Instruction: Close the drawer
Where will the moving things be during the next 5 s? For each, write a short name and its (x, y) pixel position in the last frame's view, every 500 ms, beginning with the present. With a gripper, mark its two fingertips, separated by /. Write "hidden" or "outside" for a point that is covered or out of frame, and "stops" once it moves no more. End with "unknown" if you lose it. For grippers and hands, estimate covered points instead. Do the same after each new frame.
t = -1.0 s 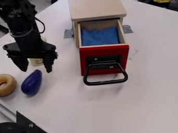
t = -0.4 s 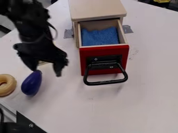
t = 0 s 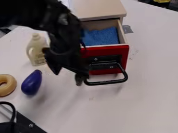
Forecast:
red wooden drawer with black handle: (103, 51) (103, 51) (103, 51) (102, 50) (101, 48) (101, 45) (100, 42) (99, 36) (98, 32) (98, 28) (98, 28)
black robot gripper: (56, 74)/(79, 85) (72, 79)/(93, 93) (85, 86)/(106, 103) (87, 93)/(106, 110) (90, 92)/(108, 107) (94, 89)/(112, 102) (95, 84)/(114, 96) (94, 77)/(113, 88) (92, 71)/(109, 80) (89, 67)/(106, 75) (86, 66)/(104, 74)

